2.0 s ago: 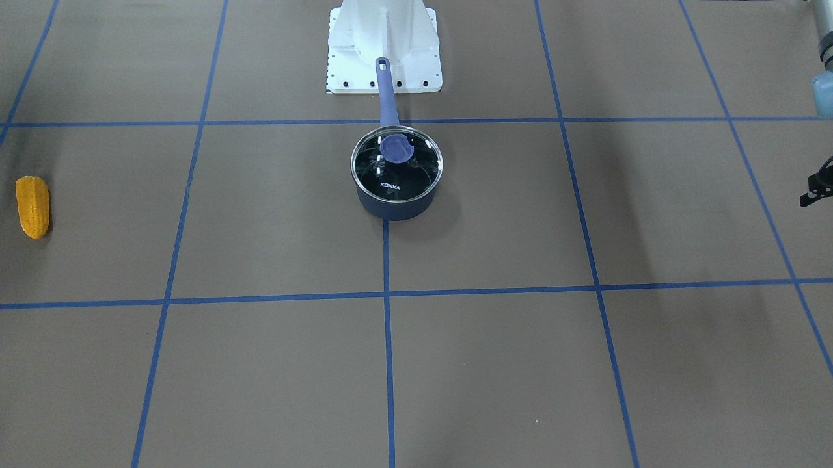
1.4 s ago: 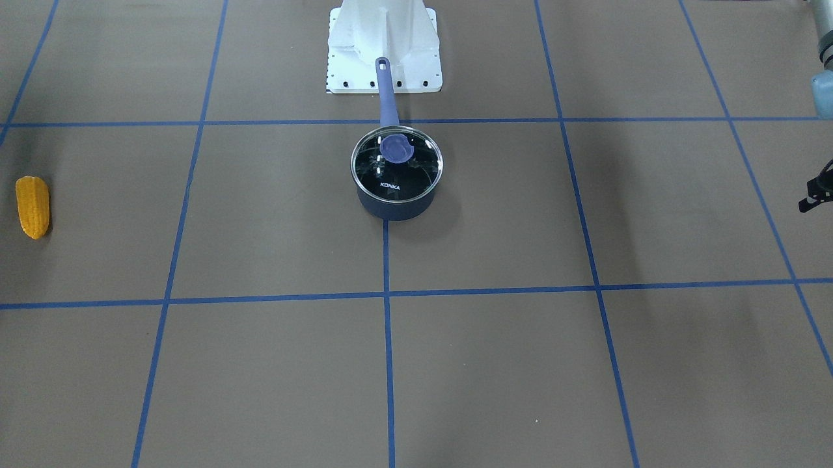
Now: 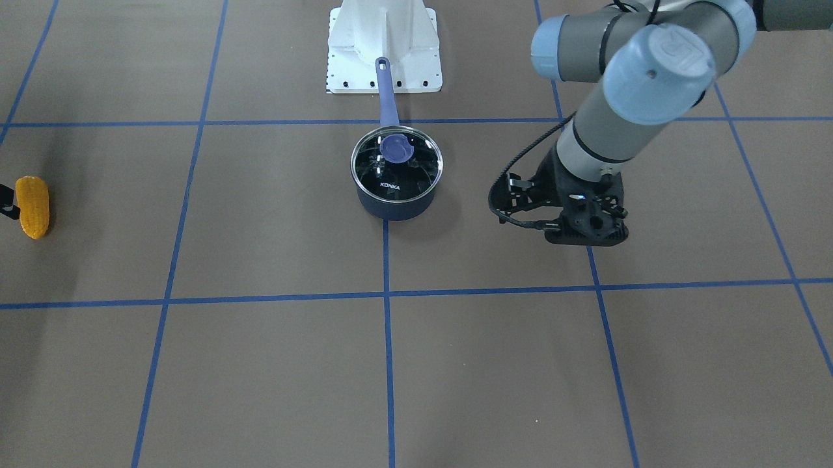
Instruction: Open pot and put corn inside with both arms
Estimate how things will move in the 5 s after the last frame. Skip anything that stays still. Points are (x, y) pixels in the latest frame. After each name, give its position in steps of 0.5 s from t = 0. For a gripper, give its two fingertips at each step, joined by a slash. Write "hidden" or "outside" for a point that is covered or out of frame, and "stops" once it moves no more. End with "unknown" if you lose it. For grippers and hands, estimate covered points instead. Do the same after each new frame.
yellow corn cob: (34, 207) (34, 207) (34, 207) (34, 207) (35, 208) (43, 214) (61, 229) (78, 244) (86, 251) (88, 249) (95, 245)
robot's left gripper: (559, 223)/(503, 220) (489, 191)/(435, 186) (479, 182)/(425, 175) (474, 178)/(421, 171) (472, 176)/(418, 169) (462, 172)/(410, 164) (438, 158)/(388, 150) (424, 149)/(378, 139) (419, 153)/(374, 143) (416, 154)/(373, 145) (411, 156)/(380, 150)
robot's right gripper: (14, 218)/outside (37, 198)/outside (32, 190)/outside (45, 190)/outside (55, 190)/(9, 203) (54, 198)/(32, 205) (61, 217)/(39, 225) (96, 231)/(74, 240) (103, 232)/(81, 241) (103, 232)/(81, 241) (109, 227)/(87, 238)

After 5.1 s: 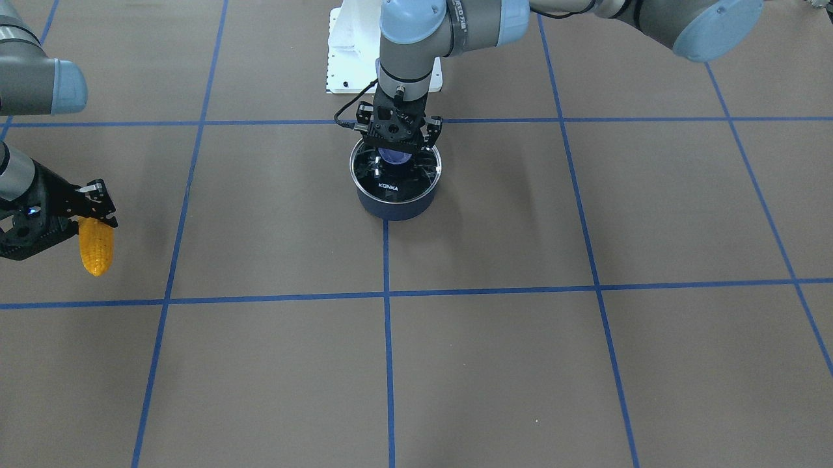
yellow corn cob: (96, 244) (187, 231) (276, 209) (352, 173) (376, 173) (389, 174) stops
glass lid with blue knob: (396, 165) (422, 173) (463, 190) (538, 224) (594, 244) (632, 251) (646, 238) (657, 227) (652, 225) (647, 229) (642, 233)
robot's left gripper: (412, 156)/(380, 150) (421, 159)/(388, 151) (483, 179)/(448, 170) (561, 214)/(524, 203) (618, 239)/(581, 226) (660, 244)/(626, 230) (676, 225)/(645, 214) (680, 222)/(650, 212) (675, 220)/(645, 209) (675, 222)/(642, 210) (719, 228)/(673, 214)
robot's right gripper: (112, 226)/(91, 236) (169, 223)/(148, 233) (291, 192)/(271, 201) (361, 151)/(342, 162) (383, 133)/(363, 145) (397, 119)/(357, 143) (389, 134)/(345, 158) (381, 144)/(335, 167) (378, 147)/(332, 170) (375, 149)/(329, 172) (346, 172)/(298, 193)

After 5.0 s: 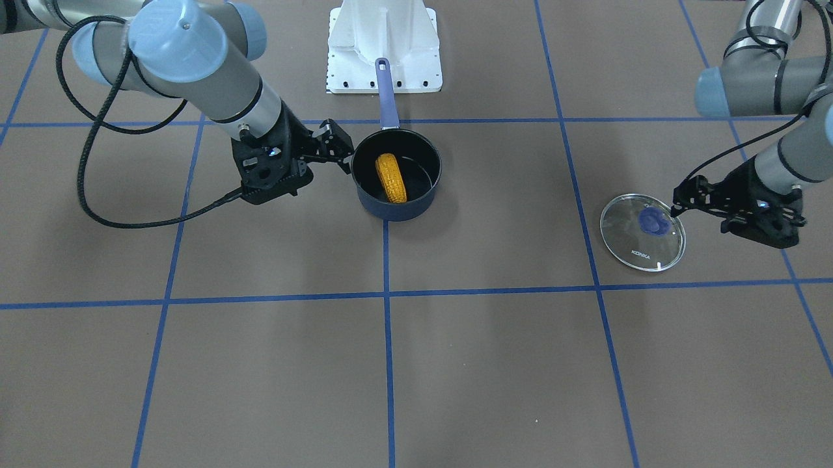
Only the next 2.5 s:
robot's left gripper: (719, 228)/(673, 214) (821, 235)/(769, 218) outside/(814, 207) outside/(819, 204) outside/(820, 199) outside/(821, 198)
robot's right gripper: (346, 172)/(298, 193) (225, 239)/(167, 254) (63, 269)/outside outside outside outside

